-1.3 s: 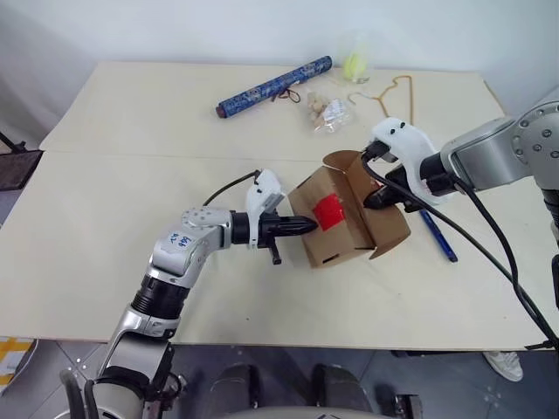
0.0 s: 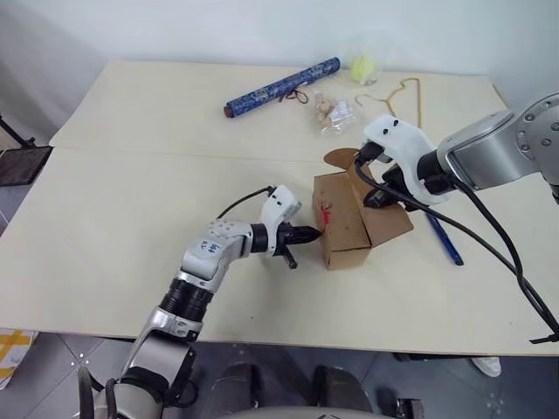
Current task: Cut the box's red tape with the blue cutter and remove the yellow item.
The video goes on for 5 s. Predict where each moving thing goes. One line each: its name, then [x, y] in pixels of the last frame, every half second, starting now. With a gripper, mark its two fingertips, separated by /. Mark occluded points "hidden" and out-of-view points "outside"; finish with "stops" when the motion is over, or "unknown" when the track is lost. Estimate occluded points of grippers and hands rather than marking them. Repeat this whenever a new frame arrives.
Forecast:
yellow plush toy: hidden hidden hidden hidden [314, 231] [311, 238] [314, 242] [314, 242] [314, 242] [314, 242] [332, 223]
left gripper: [319, 231]/[322, 234] [318, 222]/[321, 225] [347, 208]/[349, 212] [331, 211]/[334, 215] [303, 218]/[306, 222] [284, 228]/[290, 235] [274, 223]/[287, 244] [203, 225]/[219, 251] [219, 211]/[230, 244] [312, 202]/[313, 235] [333, 204]/[334, 224]
right gripper: [366, 199]/[363, 203] [366, 199]/[364, 203] [365, 199]/[363, 203] [377, 203]/[375, 207] [393, 208]/[390, 212] [390, 215]/[388, 219] [379, 224]/[376, 228] [395, 199]/[393, 235] [420, 192]/[415, 249] [439, 215]/[430, 272] [435, 226]/[422, 282]

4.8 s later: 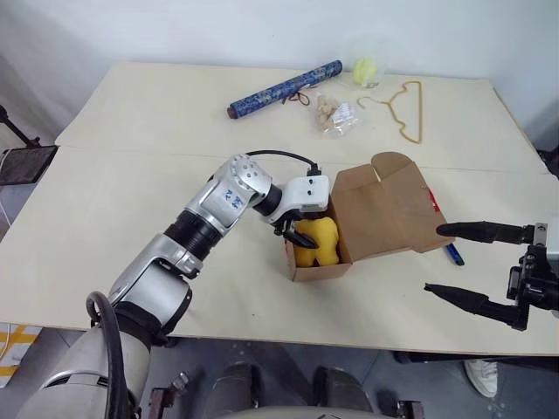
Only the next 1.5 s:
brown cardboard box with red tape: [362, 218] [352, 226] [348, 221] [353, 223]
yellow plush toy: [315, 242] [357, 196] [208, 155] [192, 219]
left gripper: [320, 223]/[318, 246] [354, 177]/[358, 191] [197, 150]/[206, 156] [181, 207]/[191, 220]
right gripper: [436, 230]/[425, 286] [435, 222]/[418, 277] [372, 205]/[362, 262] [342, 216]/[340, 274]

